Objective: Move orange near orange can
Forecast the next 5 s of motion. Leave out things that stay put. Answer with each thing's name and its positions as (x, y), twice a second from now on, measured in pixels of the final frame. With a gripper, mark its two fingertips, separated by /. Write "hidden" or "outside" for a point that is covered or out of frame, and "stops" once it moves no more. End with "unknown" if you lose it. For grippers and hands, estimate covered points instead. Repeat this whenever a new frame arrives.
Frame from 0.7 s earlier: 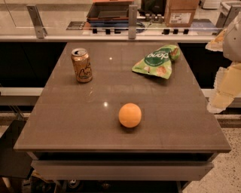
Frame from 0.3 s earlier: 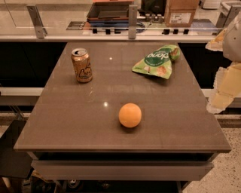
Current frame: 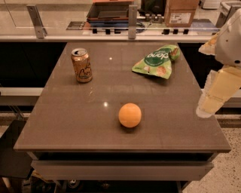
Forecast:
robot gripper: (202, 115)/(200, 51) (184, 125)/(186, 62) (168, 135)/(174, 71) (162, 137)/(169, 74) (160, 137)/(168, 75) (153, 139)/(162, 79) (146, 141)/(155, 83) (140, 143)/(148, 87) (134, 145)/(142, 91) (130, 141)/(138, 93) (129, 134)/(133, 103)

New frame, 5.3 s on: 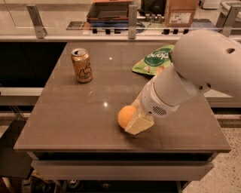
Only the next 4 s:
orange: (129, 118) (130, 118) (130, 110) (128, 98) (125, 88) (115, 81) (109, 80) (103, 78) (96, 77)
robot gripper: (127, 129)/(130, 109) (128, 130)/(131, 110) (127, 122)/(131, 103) (124, 109)/(130, 93) (119, 99)/(126, 84) (110, 91)/(116, 77) (104, 90)/(111, 75) (98, 88)/(104, 74) (91, 87)/(98, 73)

